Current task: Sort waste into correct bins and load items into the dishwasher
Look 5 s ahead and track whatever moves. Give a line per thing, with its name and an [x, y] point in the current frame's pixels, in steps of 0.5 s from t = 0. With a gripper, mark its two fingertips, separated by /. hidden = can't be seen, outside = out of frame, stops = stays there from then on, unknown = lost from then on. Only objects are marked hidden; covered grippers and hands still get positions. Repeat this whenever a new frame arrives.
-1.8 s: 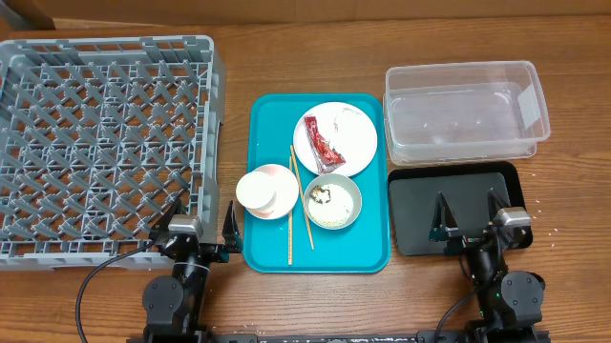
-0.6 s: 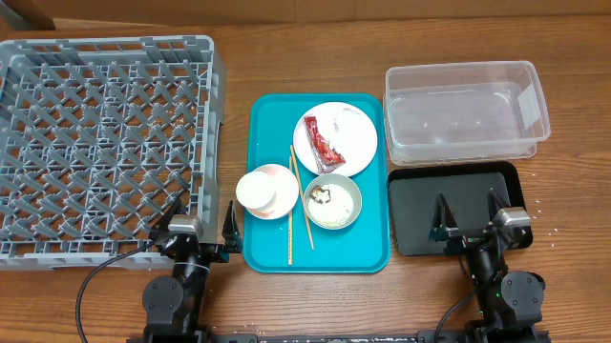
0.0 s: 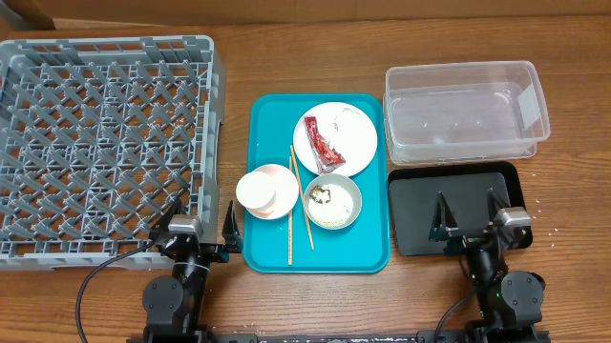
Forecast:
crumpled white napkin: [348, 125] [348, 125] [348, 125] [348, 125] hidden hidden hidden hidden hidden hidden [425, 125]
robot's left gripper: [181, 200]/[231, 203] [180, 215]/[229, 213] [171, 214]/[223, 207] [182, 218]/[232, 210] [182, 214]/[232, 206] stops
robot's right gripper: [440, 195]/[489, 192] [440, 198]/[487, 198] [435, 177]/[484, 178] [409, 146]/[454, 147] [344, 123]/[388, 114] [328, 131]/[360, 126] [340, 142]/[351, 142] [349, 146]/[350, 146] [405, 99]/[405, 99] [378, 92]/[406, 96] [307, 137]/[336, 132]

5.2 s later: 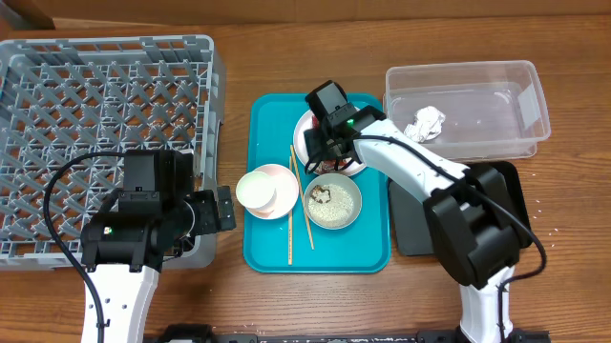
red wrapper: [327, 145] [357, 132] [420, 115] [451, 124] stops
grey bowl: [332, 201] [332, 201] [332, 201] [332, 201] [332, 201] [332, 201] hidden hidden [339, 208] [384, 177] [419, 185]
white rice: [331, 206] [331, 206] [331, 206] [331, 206] [331, 206] [331, 206] hidden hidden [339, 213] [385, 183] [429, 193]
brown food scrap: [320, 194] [320, 194] [320, 194] [320, 194] [320, 194] [320, 194] hidden hidden hidden hidden [426, 184]
robot's right gripper: [313, 149]/[335, 144] [332, 145]/[332, 145] [438, 96]/[442, 98] [432, 102]/[456, 113] [400, 138]/[428, 140] [315, 210]/[335, 198] [304, 227]/[314, 220] [310, 229]/[315, 226] [320, 225]/[320, 224] [357, 172]/[357, 172] [409, 167]/[409, 167]

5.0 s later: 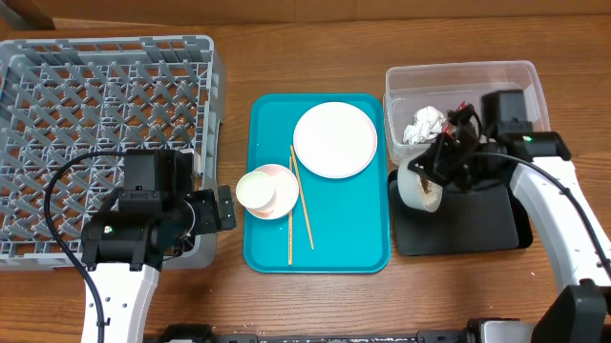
grey bowl: [419, 185] [431, 189] [456, 177] [465, 175] [463, 178] [460, 181] [440, 169] [381, 146] [341, 140] hidden [339, 135]
white rice: [429, 193] [443, 217] [451, 214] [457, 214] [457, 214] [457, 214] [457, 211] stops
brown food scrap: [426, 184] hidden [468, 202] [478, 200] [478, 200] [478, 200] [478, 200] hidden hidden hidden [478, 200]
robot's left gripper: [183, 211]/[233, 204] [183, 211]/[233, 203] [183, 212]/[233, 204] [183, 212]/[233, 204] [183, 212]/[233, 204] [183, 211]/[233, 204] [183, 211]/[233, 203] [183, 210]/[233, 202] [183, 210]/[233, 202] [168, 220]/[220, 208] [165, 221]/[216, 206]
robot's right gripper: [409, 167]/[409, 167] [438, 174]/[438, 174] [478, 161]/[478, 161] [484, 159]/[484, 159] [483, 160]/[483, 160] [479, 164]/[479, 165] [438, 173]/[438, 173] [364, 151]/[365, 151] [329, 154]/[330, 153] [306, 157]/[321, 149] [270, 190]/[285, 182]

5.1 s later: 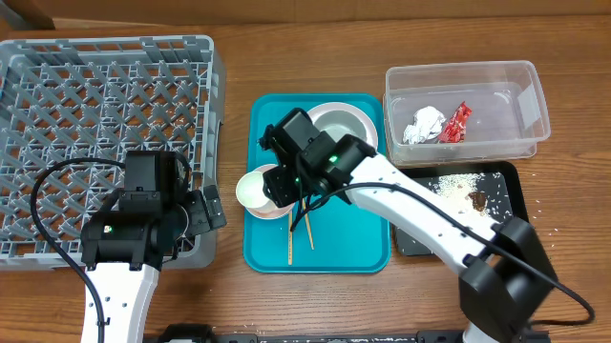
white cup: [256, 191] [265, 197] [316, 137] [306, 139] [301, 145] [302, 147] [264, 159] [199, 179] [134, 199] [143, 202] [147, 201]
pink bowl: [270, 191] [267, 205] [271, 193] stops
robot's left gripper: [164, 221]/[215, 206] [164, 221]/[215, 206] [182, 206]/[231, 193] [255, 148]/[287, 160] [295, 141]/[305, 167] [297, 147]/[303, 165] [244, 157]/[262, 158] [127, 205]/[150, 188] [125, 218]/[147, 200] [130, 219]/[165, 188] [194, 161]/[240, 153]
robot's right gripper: [268, 192]/[283, 185] [281, 196]/[281, 195] [331, 138]/[332, 138] [322, 148]/[322, 148] [315, 154]/[316, 154] [314, 154]/[316, 156] [376, 146]/[393, 151] [453, 146]/[475, 152] [454, 147]/[477, 153] [454, 150]/[477, 156] [444, 151]/[488, 162]

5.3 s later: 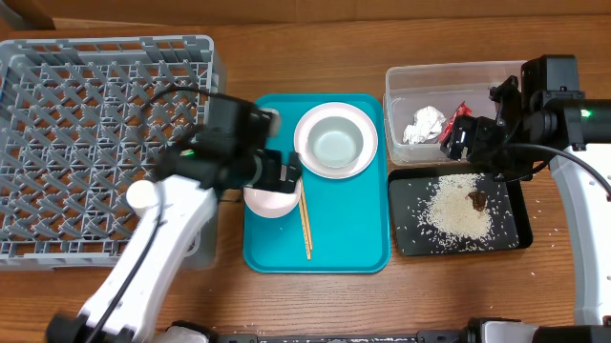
grey bowl: [334, 142] [334, 142] [334, 142] [334, 142] [334, 142] [334, 142] [334, 142] [334, 142] [334, 142] [334, 142] [315, 112]
pink bowl: [272, 191] [271, 193] [269, 178] [204, 129] [175, 127] [154, 143] [145, 154] stops
robot's left gripper: [258, 168]/[303, 174] [289, 202]/[303, 205] [295, 184]/[296, 184] [226, 124]/[226, 124] [179, 123]/[179, 123] [145, 139]/[146, 137] [116, 172]/[124, 146] [192, 125]/[227, 124] [320, 131]/[356, 154] [338, 160]/[345, 164] [345, 141]/[346, 141]
robot's right gripper: [443, 151]/[489, 163] [443, 150]/[489, 163] [443, 151]/[489, 164] [443, 151]/[489, 164] [443, 151]/[489, 164] [443, 152]/[489, 165] [443, 152]/[489, 165] [442, 153]/[490, 165] [461, 163]/[512, 180] stops

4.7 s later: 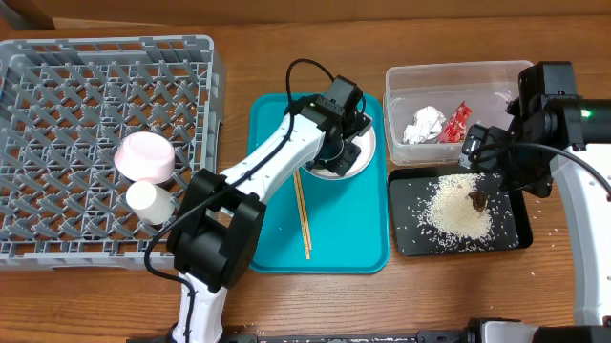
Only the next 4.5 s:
grey bowl: [334, 142] [302, 92] [223, 69] [177, 84] [158, 104] [144, 113] [137, 113] stops
robot's left gripper: [340, 161]/[341, 162] [334, 109]/[334, 109] [223, 69]/[223, 69] [169, 75]/[169, 75] [132, 98]/[132, 88] [96, 118]/[101, 96] [185, 131]/[228, 115] [254, 190]/[300, 182] [257, 219]/[301, 216] [257, 215]/[300, 213]

